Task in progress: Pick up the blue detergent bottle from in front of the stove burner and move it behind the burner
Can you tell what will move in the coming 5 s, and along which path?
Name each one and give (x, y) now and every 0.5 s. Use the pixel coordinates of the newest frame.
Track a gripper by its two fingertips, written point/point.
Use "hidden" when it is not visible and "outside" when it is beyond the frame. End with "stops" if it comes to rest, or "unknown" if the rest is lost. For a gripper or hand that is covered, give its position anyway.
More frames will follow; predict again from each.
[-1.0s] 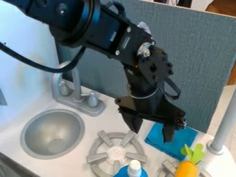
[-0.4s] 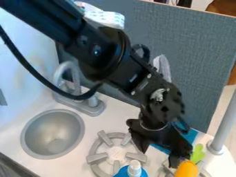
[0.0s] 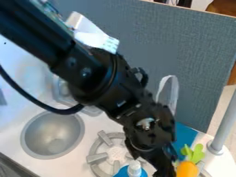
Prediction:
blue detergent bottle: (131, 176) (131, 176) (131, 176) (131, 176) (131, 176) (129, 176) (134, 172) (129, 145) (120, 122) (118, 113) (119, 106)
black robot gripper: (136, 160)/(162, 176) (130, 157)/(134, 176) (132, 157)/(133, 176) (137, 164)/(139, 176) (138, 167)/(140, 176) (132, 165)/(135, 175) (135, 152)/(138, 164) (121, 126)/(131, 135) (110, 104)/(122, 110) (109, 96)/(121, 99) (111, 90)/(123, 93)

